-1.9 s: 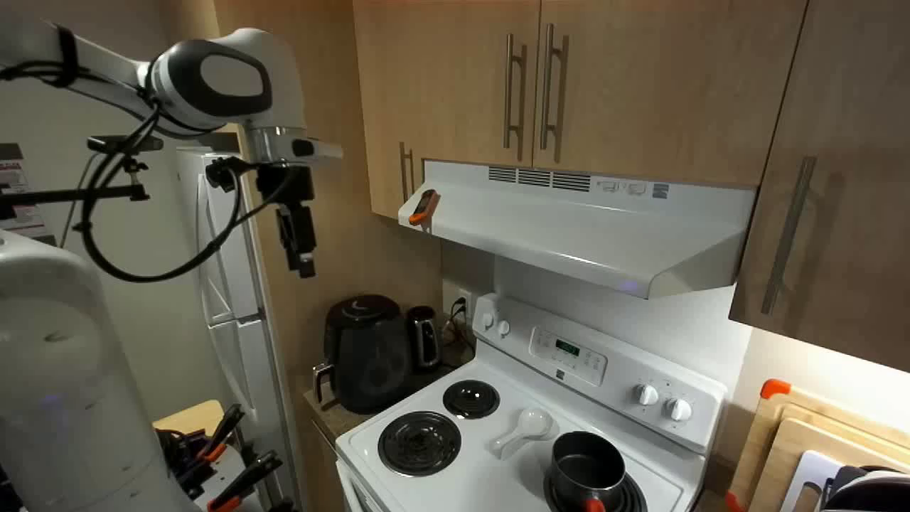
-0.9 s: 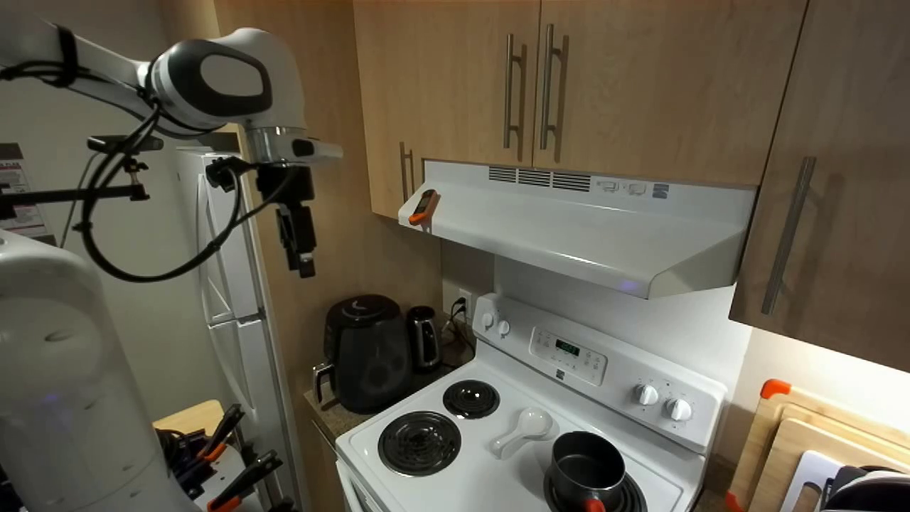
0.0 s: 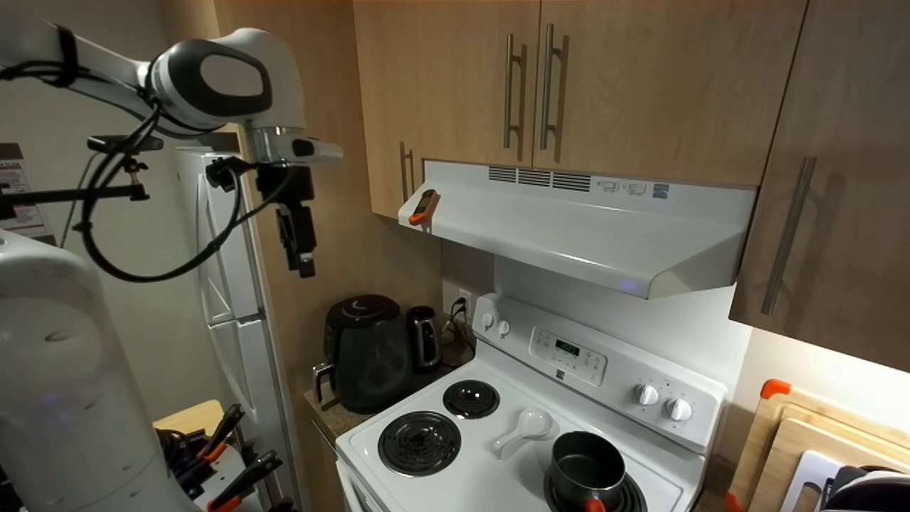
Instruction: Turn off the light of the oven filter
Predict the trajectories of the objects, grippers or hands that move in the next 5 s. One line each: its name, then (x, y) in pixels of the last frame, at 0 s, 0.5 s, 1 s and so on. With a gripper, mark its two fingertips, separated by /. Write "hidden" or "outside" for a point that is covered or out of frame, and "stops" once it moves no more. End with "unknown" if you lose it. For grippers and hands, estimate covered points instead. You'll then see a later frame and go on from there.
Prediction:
gripper: (308, 277)/(298, 271) (316, 278)/(307, 272) (345, 281)/(335, 275) (392, 277)/(382, 271) (435, 265)/(424, 258) (470, 258)/(458, 250) (496, 253)/(482, 246) (512, 251)/(497, 244) (512, 250)/(496, 243) (520, 246)/(503, 239) (549, 233)/(531, 224)

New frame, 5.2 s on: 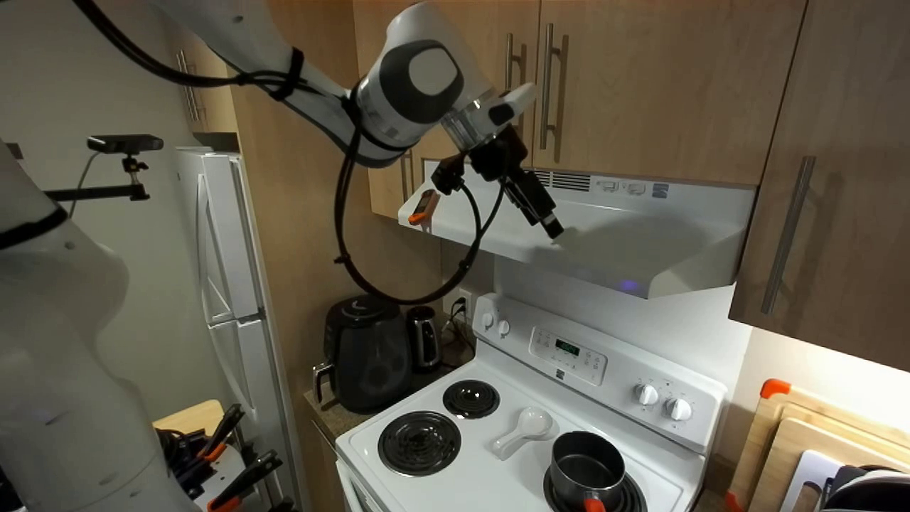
gripper: (557, 235)/(539, 223) (584, 225)/(565, 214) (604, 209)/(583, 199) (611, 209)/(595, 201) (612, 210)/(607, 208) (616, 210)/(616, 210) (606, 211)/(605, 211) (600, 203)/(600, 203) (597, 195)/(597, 195) stops

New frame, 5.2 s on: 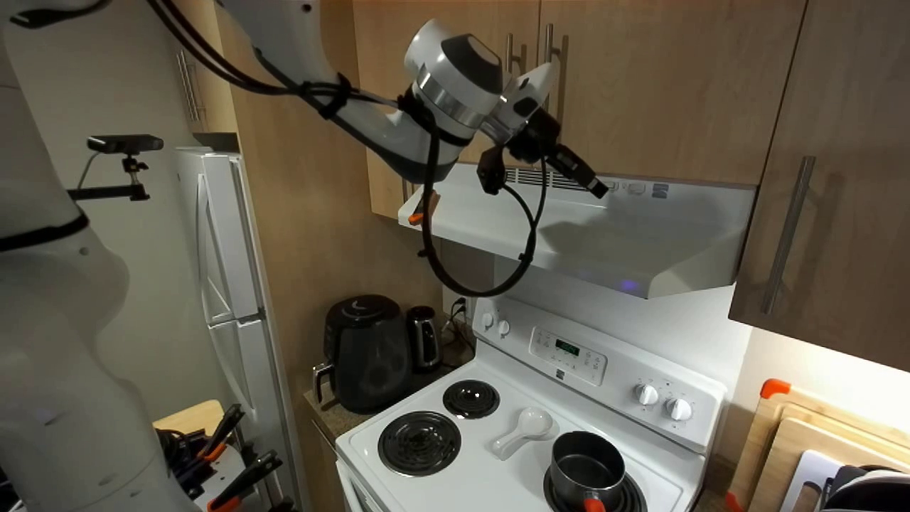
gripper: (604, 193)/(604, 193) (607, 190)/(607, 190) (600, 185)/(600, 185) (605, 186)/(605, 186) (602, 189)/(601, 189) (587, 203)/(587, 202) (600, 201)/(600, 201) (623, 197)/(623, 196) (626, 196)/(626, 195) (611, 193)/(611, 192) (605, 189)/(605, 189)

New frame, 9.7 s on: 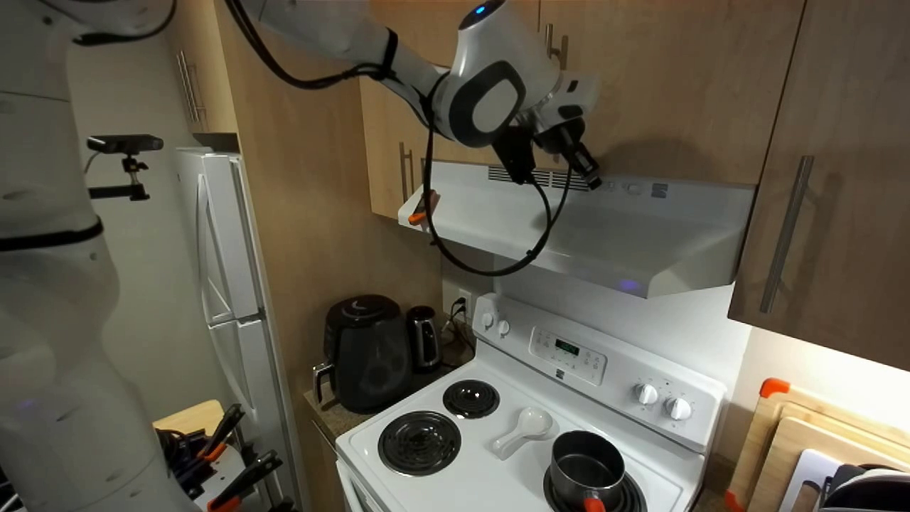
gripper: (596, 186)/(596, 186) (582, 196)/(581, 196) (586, 205)/(585, 205) (563, 209)/(562, 209) (528, 212)/(528, 212) (499, 206)/(498, 206) (466, 207)/(466, 207) (433, 221)/(433, 221) (412, 235)/(412, 235) (428, 249)/(424, 246) (445, 251)/(436, 245)

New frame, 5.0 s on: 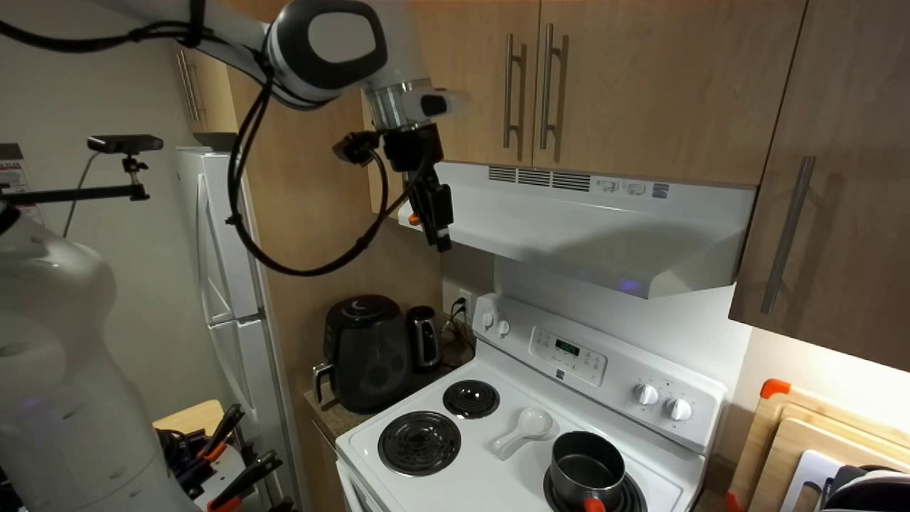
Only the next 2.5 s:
gripper: (445, 251)/(436, 245) (445, 251)/(436, 244) (446, 249)/(434, 241) (444, 239)/(425, 228) (442, 237)/(423, 226) (428, 238)/(406, 225)

